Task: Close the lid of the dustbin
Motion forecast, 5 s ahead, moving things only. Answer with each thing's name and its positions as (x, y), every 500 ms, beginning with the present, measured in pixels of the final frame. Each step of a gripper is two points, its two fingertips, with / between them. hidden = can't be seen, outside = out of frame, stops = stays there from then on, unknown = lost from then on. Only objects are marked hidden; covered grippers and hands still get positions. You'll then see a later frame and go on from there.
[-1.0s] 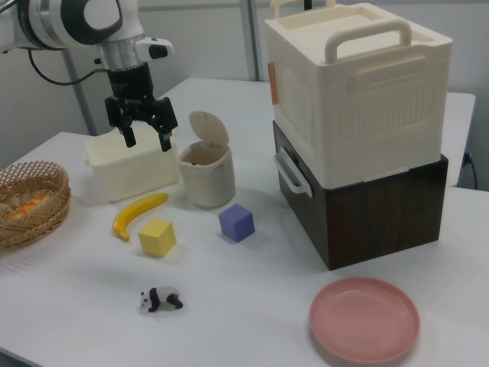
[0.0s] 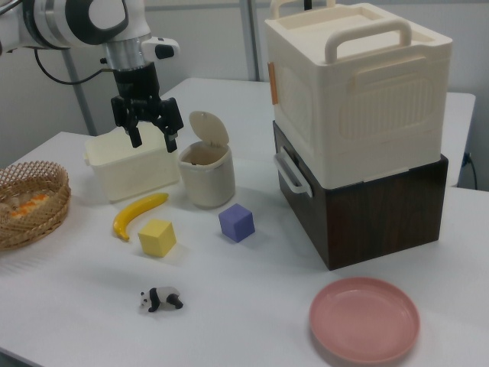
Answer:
beige dustbin lid: (209, 128) (209, 128) (209, 128) (209, 128) (209, 128) (208, 133) (205, 139) (205, 149) stops
black robot gripper: (137, 145)/(172, 150) (139, 154)/(172, 159) (155, 157)/(172, 160) (180, 136)/(190, 138) (208, 107)/(213, 109) (208, 114)/(212, 115) (202, 132)/(205, 133) (201, 152)/(205, 153) (201, 161)/(204, 162) (192, 156)/(199, 157) (170, 142)/(186, 144)

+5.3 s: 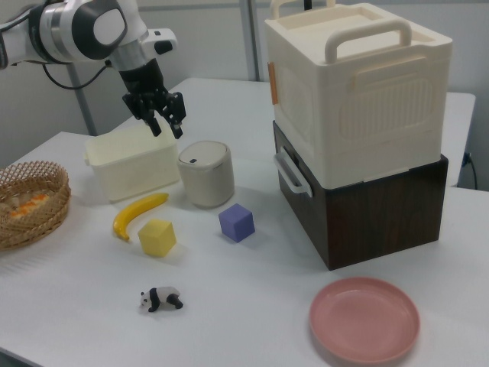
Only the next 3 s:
black robot gripper: (157, 135)/(178, 137) (145, 140)/(176, 143) (143, 141)/(176, 144) (145, 141)/(178, 145) stops

